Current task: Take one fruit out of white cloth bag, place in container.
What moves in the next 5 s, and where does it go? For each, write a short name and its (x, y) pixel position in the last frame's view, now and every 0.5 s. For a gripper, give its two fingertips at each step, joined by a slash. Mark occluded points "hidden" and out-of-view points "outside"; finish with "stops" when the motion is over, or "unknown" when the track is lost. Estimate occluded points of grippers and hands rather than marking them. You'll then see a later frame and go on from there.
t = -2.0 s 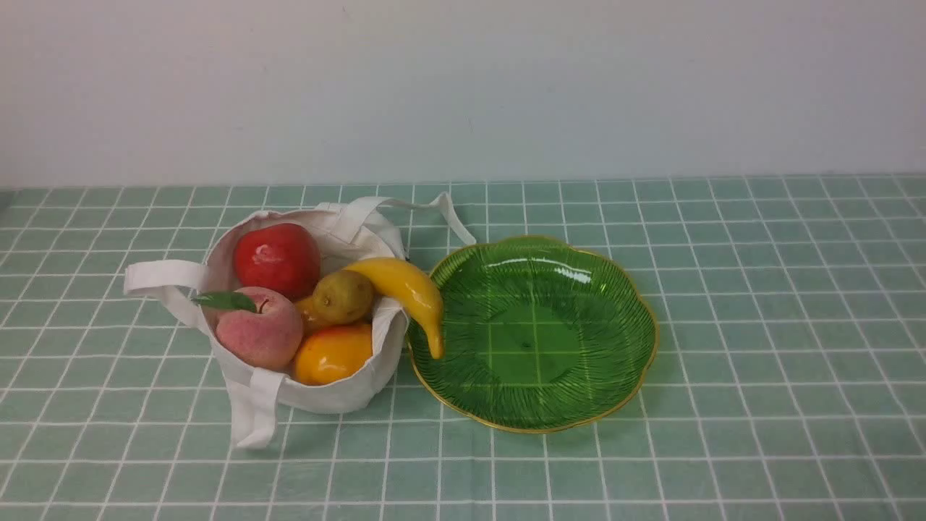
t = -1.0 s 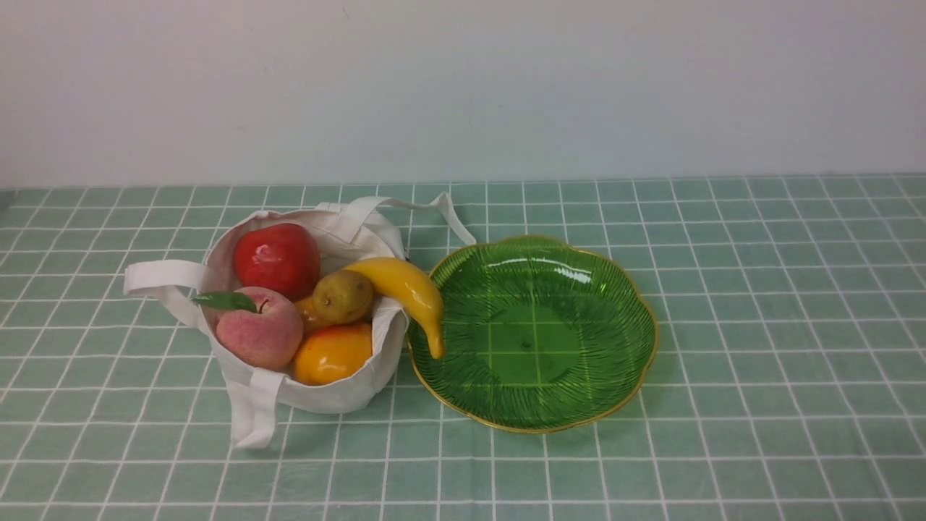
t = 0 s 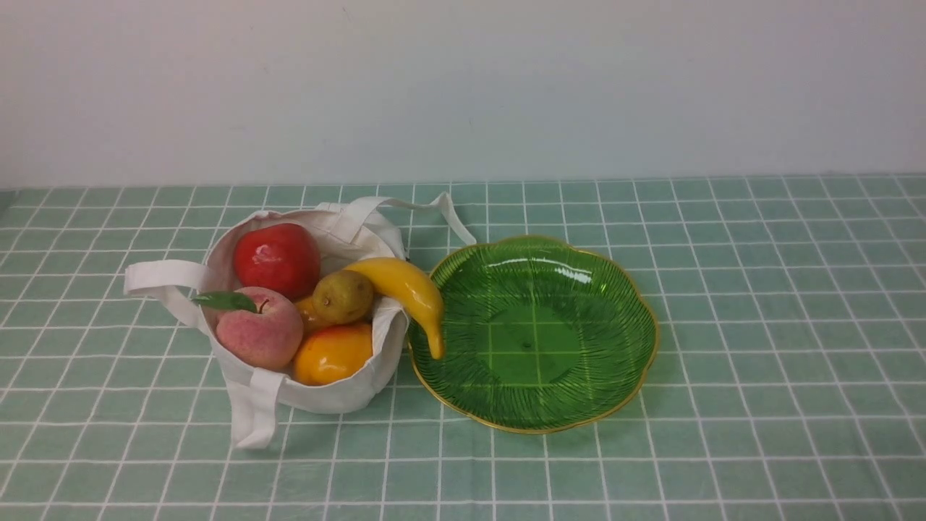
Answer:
brown kiwi: (343, 297) (343, 297) (343, 297) (343, 297) (343, 297) (343, 297) (343, 297) (336, 300) (431, 288) (519, 310) (528, 364)
robot's left gripper: outside (96, 500)/(96, 500) (143, 475)/(143, 475) (254, 288)/(254, 288) (342, 264)/(350, 268) (308, 261)/(343, 276) (316, 256)/(370, 278) (325, 286)/(362, 302) (391, 193)/(435, 200) (510, 292)/(553, 299) (510, 283)/(572, 293)

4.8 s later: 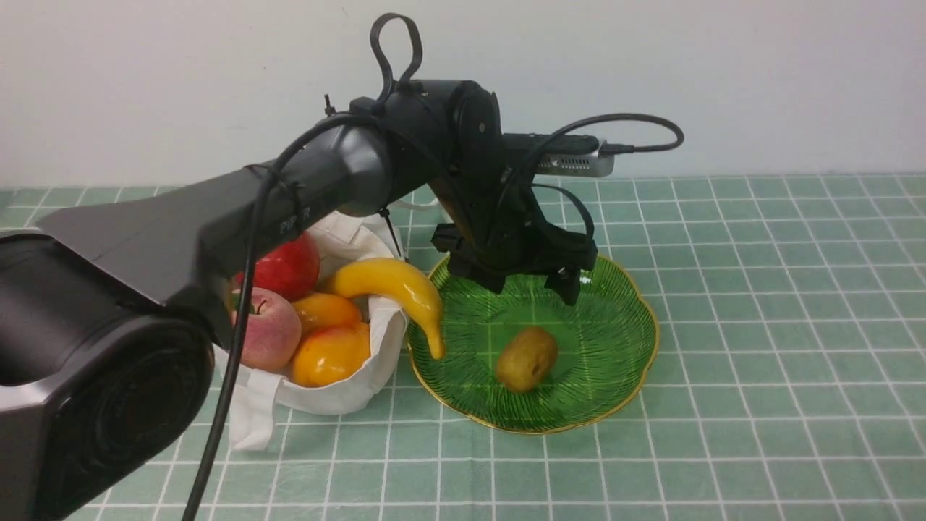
robot's left gripper: (509, 289)/(574, 299) (506, 135)/(516, 139) (325, 173)/(325, 173) (153, 420)/(153, 420) (124, 423)/(124, 423) (93, 414)/(93, 414) (27, 484)/(27, 484) outside outside stops

